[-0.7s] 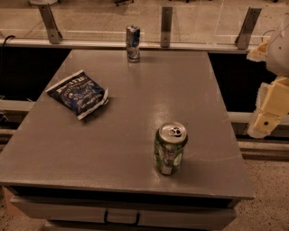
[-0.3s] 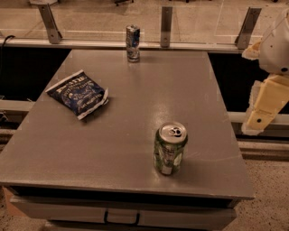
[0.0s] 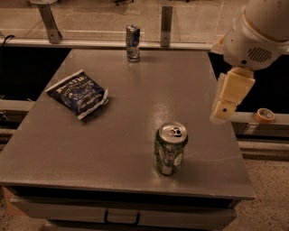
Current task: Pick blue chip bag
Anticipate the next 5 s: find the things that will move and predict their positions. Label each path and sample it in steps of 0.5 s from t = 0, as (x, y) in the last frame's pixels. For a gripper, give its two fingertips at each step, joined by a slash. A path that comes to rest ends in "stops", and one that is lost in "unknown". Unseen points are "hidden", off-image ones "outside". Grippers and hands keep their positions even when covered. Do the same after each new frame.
blue chip bag: (79, 94) (79, 94) (79, 94) (79, 94) (79, 94) (79, 94) (79, 94) (79, 93) (79, 91) (83, 77) (90, 52)
robot gripper with yellow fingers: (218, 120)/(213, 50) (155, 110)/(158, 46) (123, 105)/(130, 46) (106, 103)/(116, 48) (89, 101)/(102, 51) (72, 104)/(86, 58) (68, 111)/(83, 66) (71, 112)/(83, 76) (76, 106)/(81, 92) (81, 84)/(84, 77) (91, 58)/(93, 52)

